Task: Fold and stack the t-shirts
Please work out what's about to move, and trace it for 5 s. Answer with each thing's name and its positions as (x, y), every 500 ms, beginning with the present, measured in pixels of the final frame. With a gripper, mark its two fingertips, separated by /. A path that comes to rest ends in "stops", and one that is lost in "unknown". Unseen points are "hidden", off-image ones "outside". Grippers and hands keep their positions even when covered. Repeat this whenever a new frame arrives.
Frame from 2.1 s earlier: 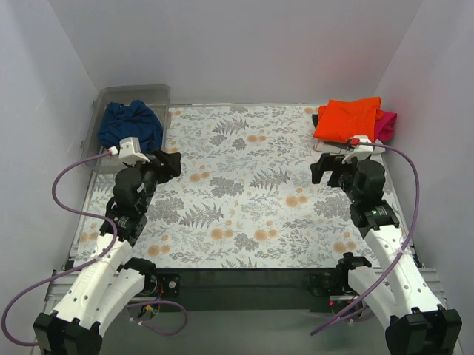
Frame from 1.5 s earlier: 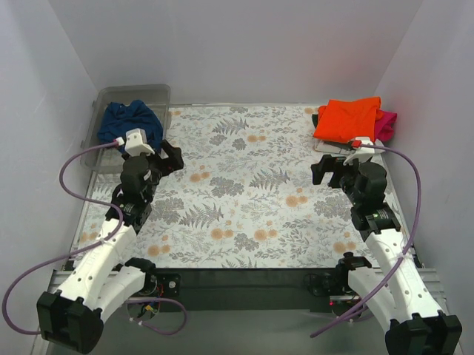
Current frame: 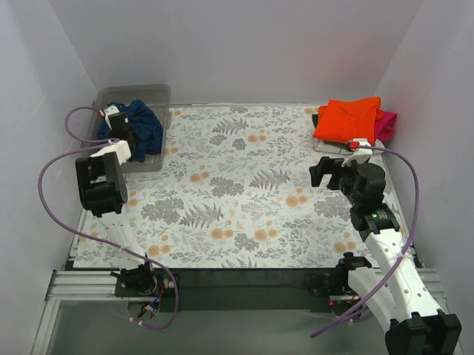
navy blue t-shirt with cartoon print: (132, 129) (136, 124) (191, 125) (238, 187) (250, 195) (250, 195) (250, 195) (242, 189) (230, 180) (229, 185) (229, 185)
robot's left gripper: (132, 139)/(132, 139) (131, 94)/(131, 94) (164, 44)/(164, 44) (247, 132)/(251, 134) (222, 160)/(237, 161) (199, 194)/(215, 192) (201, 203)/(215, 200) (212, 199)/(212, 199) (194, 141)/(194, 141) (194, 157)/(208, 152) (199, 175)/(213, 171)
robot's right gripper: (311, 167)/(336, 165) (310, 167)/(335, 166) (309, 168)/(333, 166) (310, 168)/(334, 167) (295, 173)/(317, 169) (269, 188)/(289, 181) (265, 195)/(280, 189) (276, 190)/(276, 190) (309, 155)/(309, 155) (279, 185)/(290, 181) (261, 197)/(273, 191)

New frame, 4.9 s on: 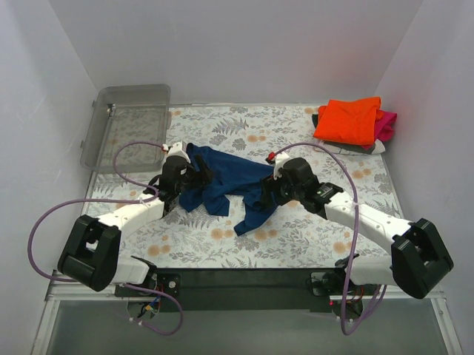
navy blue t-shirt with cartoon print: (229, 185) (229, 185) (237, 183) (259, 177) (259, 183) (259, 183) (259, 183) (260, 184) (254, 185) (244, 187) (244, 187)
robot's left gripper: (198, 176)/(212, 172) (204, 184)/(207, 183) (206, 159)/(206, 159) (197, 143)/(197, 143) (191, 160)/(207, 156) (204, 197)/(217, 195) (214, 188)/(220, 187) (208, 191)/(208, 191) (186, 161)/(186, 161) (169, 147)/(169, 147) (170, 148)/(170, 148)
robot's right gripper: (260, 199)/(271, 193) (263, 203)/(267, 201) (281, 182)/(281, 182) (327, 158)/(327, 158) (310, 169)/(329, 168) (301, 176)/(319, 175) (298, 177)/(316, 175) (291, 181)/(308, 178) (290, 195)/(308, 192) (291, 183)/(309, 181) (292, 184)/(302, 183)

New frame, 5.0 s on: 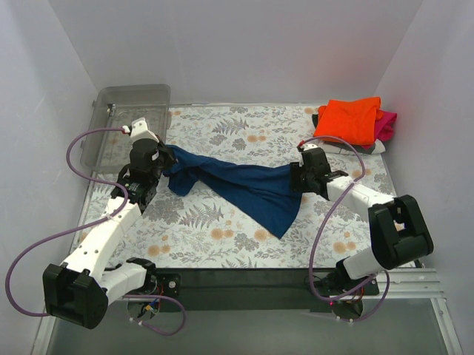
navy blue t-shirt with cartoon print: (244, 187) (244, 187) (244, 187) (245, 185) (248, 172) (248, 155) (255, 149) (273, 194) (254, 183) (267, 125) (281, 147)
robot's left gripper: (170, 149)/(170, 149) (171, 149)/(171, 149) (172, 150)/(172, 150) (173, 150)/(173, 150) (170, 137)/(170, 137) (165, 109)/(165, 109) (161, 91)/(161, 91) (129, 114)/(129, 114) (155, 78)/(155, 78) (184, 52)/(184, 52) (160, 76)/(160, 76)
robot's right gripper: (291, 186)/(300, 186) (293, 189)/(301, 189) (299, 187)/(301, 187) (303, 187)/(303, 187) (306, 142)/(306, 142) (327, 104)/(327, 104) (371, 90)/(371, 90) (438, 104)/(438, 104) (389, 85)/(389, 85) (359, 72)/(359, 72) (403, 89)/(403, 89)

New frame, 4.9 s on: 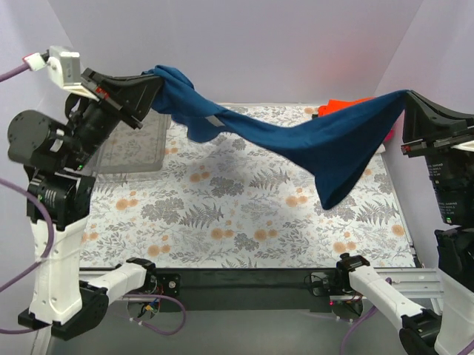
navy blue t-shirt with cartoon print: (293, 133) (248, 185) (247, 206) (247, 202) (247, 199) (247, 199) (247, 199) (244, 204) (238, 209) stops
robot's left gripper: (161, 74)/(161, 74) (157, 92)/(157, 92) (206, 118)/(206, 118) (210, 120)/(210, 120) (198, 120)/(213, 113) (217, 143)/(233, 140) (216, 177)/(232, 173) (208, 185)/(225, 180) (204, 188)/(221, 183) (201, 170)/(220, 165) (202, 157)/(220, 152)
robot's right gripper: (402, 88)/(402, 88) (406, 105)/(406, 105) (335, 122)/(335, 122) (312, 124)/(312, 124) (305, 119)/(316, 119) (290, 144)/(303, 143) (280, 173)/(291, 172) (268, 187)/(278, 185) (266, 205)/(275, 204) (269, 188)/(280, 186) (272, 188)/(284, 186)

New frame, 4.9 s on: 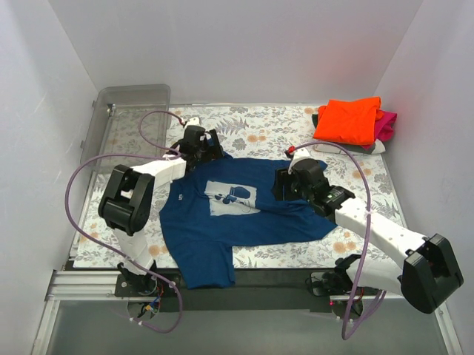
navy blue t-shirt with cartoon print: (237, 211) (237, 211) (237, 210) (237, 208) (237, 207) (237, 207) (237, 207) (237, 207) (237, 207) (235, 200) (234, 195)
robot's left gripper: (203, 156)/(220, 151) (200, 153)/(216, 148) (208, 153)/(210, 152) (220, 129)/(220, 129) (222, 135)/(239, 131) (203, 128)/(220, 123) (205, 126)/(214, 124) (203, 133)/(213, 131) (205, 137)/(210, 136) (206, 127)/(206, 127) (203, 121)/(204, 121)
robot's right gripper: (273, 190)/(284, 187) (276, 193)/(288, 191) (277, 197)/(289, 195) (276, 199)/(288, 197) (277, 200)/(289, 197) (276, 200)/(288, 197) (276, 200)/(288, 197) (276, 199)/(287, 197) (275, 200)/(286, 197) (275, 200)/(286, 198) (275, 204)/(286, 201)

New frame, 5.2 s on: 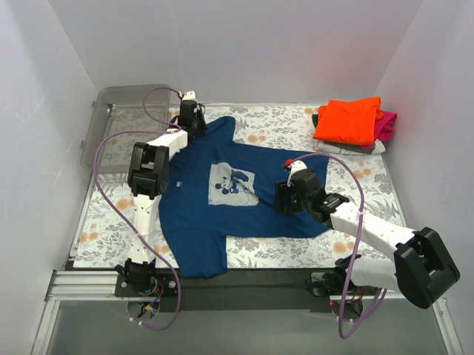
navy blue t-shirt with cartoon print: (234, 195) (234, 195) (234, 195) (234, 195) (234, 195) (235, 195) (235, 194) (235, 190) (234, 186) (234, 180) (235, 178)
robot's left gripper: (202, 123)/(205, 122) (202, 123)/(204, 122) (202, 120)/(202, 120) (193, 104)/(207, 102) (195, 108)/(215, 106) (203, 160)/(222, 157) (202, 161)/(221, 157) (200, 162)/(220, 158) (199, 152)/(218, 147) (201, 143)/(219, 139) (196, 126)/(218, 123)
robot's right gripper: (275, 204)/(286, 202) (275, 204)/(286, 202) (274, 204)/(285, 202) (274, 204)/(285, 202) (277, 190)/(289, 188) (287, 172)/(299, 171) (290, 163)/(301, 162) (280, 157)/(290, 156) (267, 145)/(277, 143) (265, 133)/(275, 132) (272, 124)/(283, 123)

